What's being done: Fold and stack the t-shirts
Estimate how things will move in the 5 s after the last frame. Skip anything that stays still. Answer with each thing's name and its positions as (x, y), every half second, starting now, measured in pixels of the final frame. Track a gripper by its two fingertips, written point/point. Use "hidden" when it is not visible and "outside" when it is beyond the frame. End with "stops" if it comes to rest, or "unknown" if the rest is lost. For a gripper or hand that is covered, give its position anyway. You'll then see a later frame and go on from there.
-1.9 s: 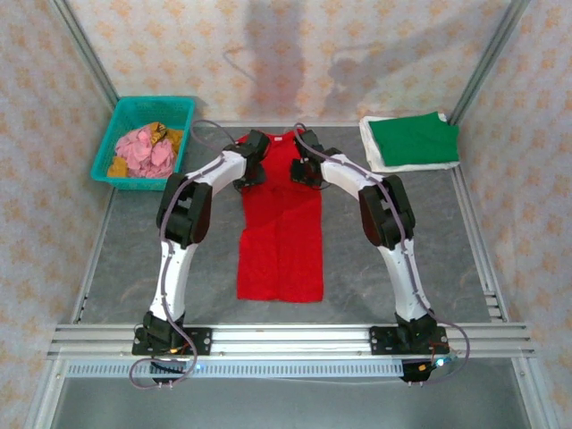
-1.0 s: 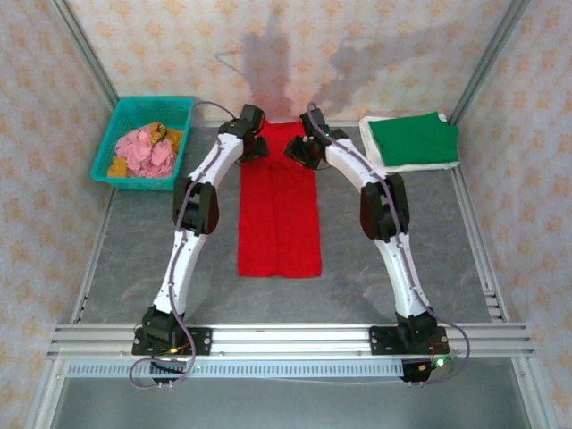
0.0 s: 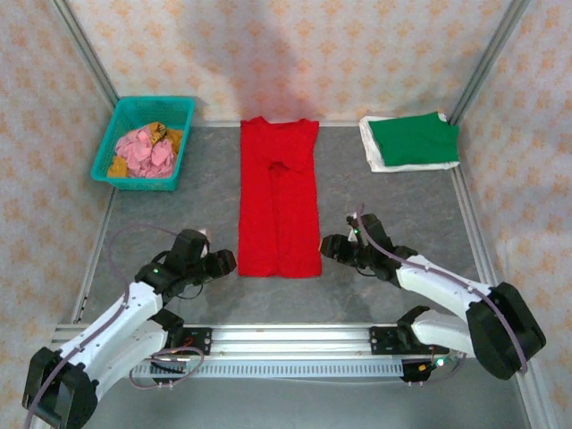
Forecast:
robot's left gripper: (218, 267)/(232, 261) (226, 264)/(237, 260) (231, 264)/(241, 260) (237, 265)/(244, 263) (238, 265)/(239, 265) (239, 265)/(239, 265) (239, 264)/(239, 264) (239, 264)/(239, 264) (240, 261)/(240, 261) (242, 282)/(242, 282) (233, 256)/(233, 256)
robot's right gripper: (322, 246)/(334, 250) (317, 258)/(327, 262) (317, 260)/(326, 264) (317, 261)/(326, 265) (315, 262)/(325, 265) (304, 266)/(314, 269) (302, 272)/(312, 276) (307, 264)/(316, 268) (309, 264)/(309, 265) (310, 282)/(310, 282) (315, 252)/(315, 252)

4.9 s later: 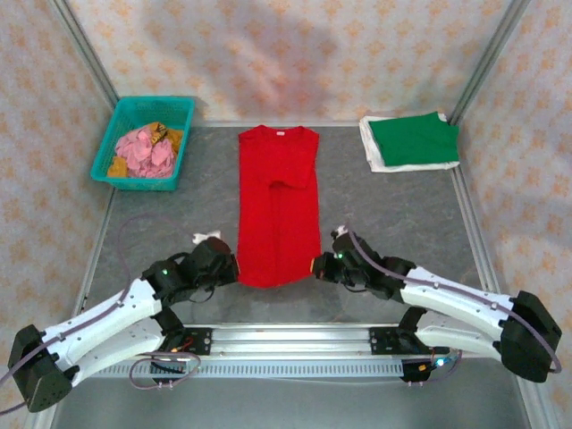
red t-shirt: (279, 205) (278, 186) (278, 183) (279, 181) (279, 182) (278, 182) (278, 182) (278, 182) (276, 184) stops
robot's left gripper: (235, 268)/(235, 268) (232, 210)/(232, 210) (236, 192)/(236, 192) (229, 167)/(241, 164) (246, 212)/(249, 212) (241, 225)/(245, 225) (228, 223)/(240, 219) (232, 228)/(242, 224) (237, 226)/(237, 226) (235, 230)/(235, 230) (234, 231)/(234, 231)
robot's right gripper: (314, 266)/(314, 266) (317, 212)/(317, 212) (315, 191)/(315, 191) (308, 164)/(318, 167) (299, 218)/(302, 218) (303, 231)/(306, 231) (301, 216)/(307, 217) (302, 217)/(308, 219) (316, 216)/(322, 219) (314, 227)/(324, 232) (303, 232)/(313, 236)

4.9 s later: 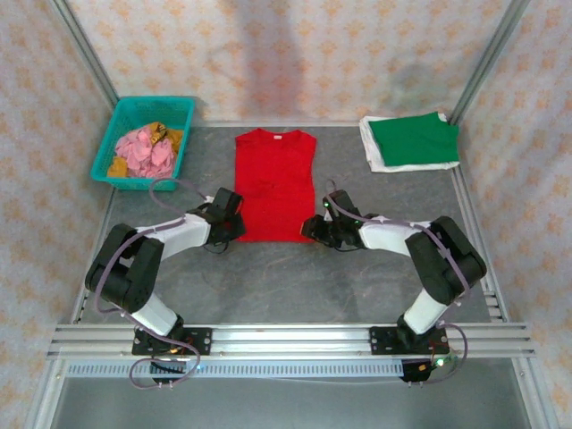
red t-shirt: (274, 186) (273, 187) (273, 202) (274, 224) (273, 224) (269, 216) stops
robot's left gripper: (234, 230)/(234, 230) (234, 231)/(234, 231) (232, 237)/(232, 237) (236, 272)/(236, 272) (229, 246)/(229, 246) (226, 206)/(226, 206) (225, 190)/(225, 190) (219, 174)/(235, 168) (231, 202)/(247, 198) (229, 220)/(246, 216) (227, 191)/(246, 186)
robot's right gripper: (304, 232)/(314, 236) (304, 234)/(306, 235) (308, 240)/(308, 240) (312, 277)/(312, 277) (311, 239)/(311, 239) (311, 199)/(311, 199) (308, 191)/(308, 191) (310, 172)/(321, 177) (287, 211)/(293, 214) (293, 207)/(300, 210) (292, 199)/(301, 203)

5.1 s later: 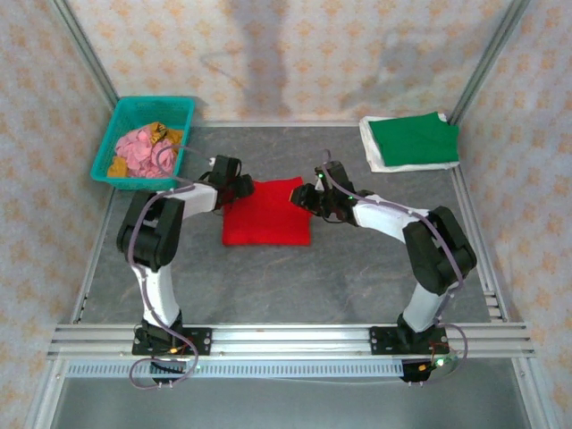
red t-shirt: (266, 213) (266, 211) (266, 211) (266, 212) (265, 210) (315, 176) (367, 142) (394, 122) (403, 126) (408, 131) (410, 134)
robot's left gripper: (229, 190)/(247, 184) (212, 177)/(234, 170) (224, 216)/(246, 212) (223, 222)/(245, 219) (219, 215)/(242, 209) (206, 205)/(230, 197) (208, 214)/(232, 207) (207, 217)/(232, 210) (207, 220)/(232, 213) (205, 221)/(230, 214) (192, 218)/(222, 209)
robot's right gripper: (293, 198)/(301, 202) (308, 198)/(322, 205) (298, 202)/(315, 208) (291, 209)/(307, 213) (295, 206)/(295, 206) (336, 163)/(336, 163) (382, 115)/(383, 115) (410, 97)/(410, 97) (429, 103)/(429, 103) (440, 109)/(443, 109) (431, 112)/(462, 116)

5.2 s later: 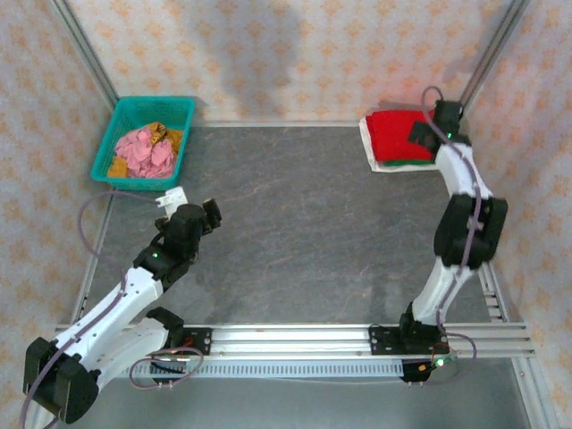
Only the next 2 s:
robot's left gripper: (174, 214)/(207, 202) (146, 225)/(179, 213) (156, 219)/(188, 211) (168, 200)/(200, 195) (166, 200)/(197, 194)
robot's right gripper: (419, 132)/(450, 141) (390, 207)/(423, 216) (390, 205)/(421, 214) (386, 201)/(416, 208) (387, 193)/(416, 200)

